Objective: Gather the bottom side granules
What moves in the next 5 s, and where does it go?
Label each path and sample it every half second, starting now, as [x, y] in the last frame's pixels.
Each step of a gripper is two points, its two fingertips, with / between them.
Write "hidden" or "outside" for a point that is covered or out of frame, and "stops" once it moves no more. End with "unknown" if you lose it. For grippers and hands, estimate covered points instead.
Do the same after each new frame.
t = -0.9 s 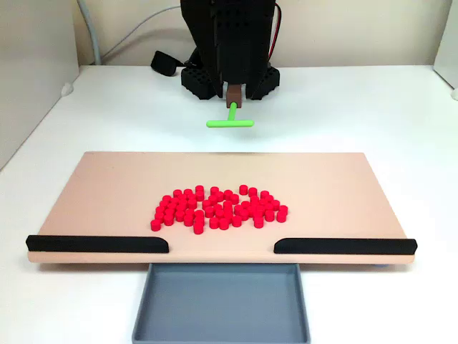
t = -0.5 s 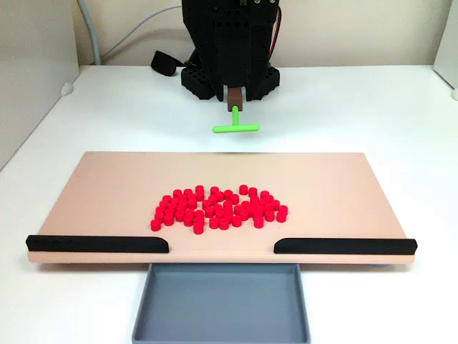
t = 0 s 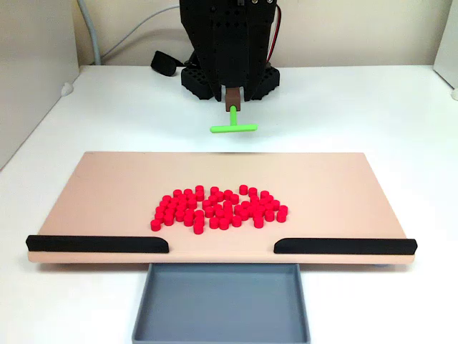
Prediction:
green T-shaped pusher with brown handle: [233, 113] [232, 113] [228, 119] [220, 133] [220, 142] [221, 149] [222, 157] [223, 160] [224, 162] [225, 164] [225, 171]
black robot gripper: [220, 100]/[246, 101] [218, 100]/[245, 101] [215, 106]/[241, 107] [208, 120]/[234, 120] [208, 128]/[234, 129] [209, 135]/[235, 136] [209, 143]/[236, 143] [210, 147]/[237, 147] [211, 149]/[238, 149] [211, 151]/[238, 151] [212, 157]/[239, 157]

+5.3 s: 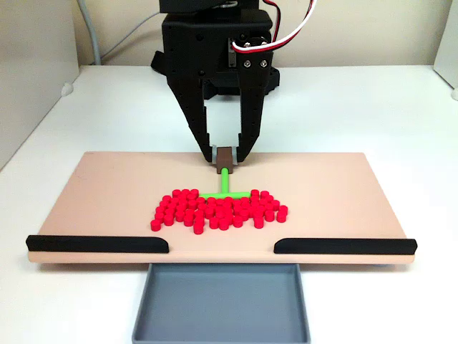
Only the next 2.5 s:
green T-shaped pusher with brown handle: [225, 175] [225, 170] [223, 148] [219, 99] [215, 85] [219, 88]
black robot gripper: [211, 161]/[238, 162] [212, 156]/[240, 157] [211, 134]/[239, 135] [207, 89]/[234, 90] [204, 76]/[230, 78] [208, 79]/[235, 81]

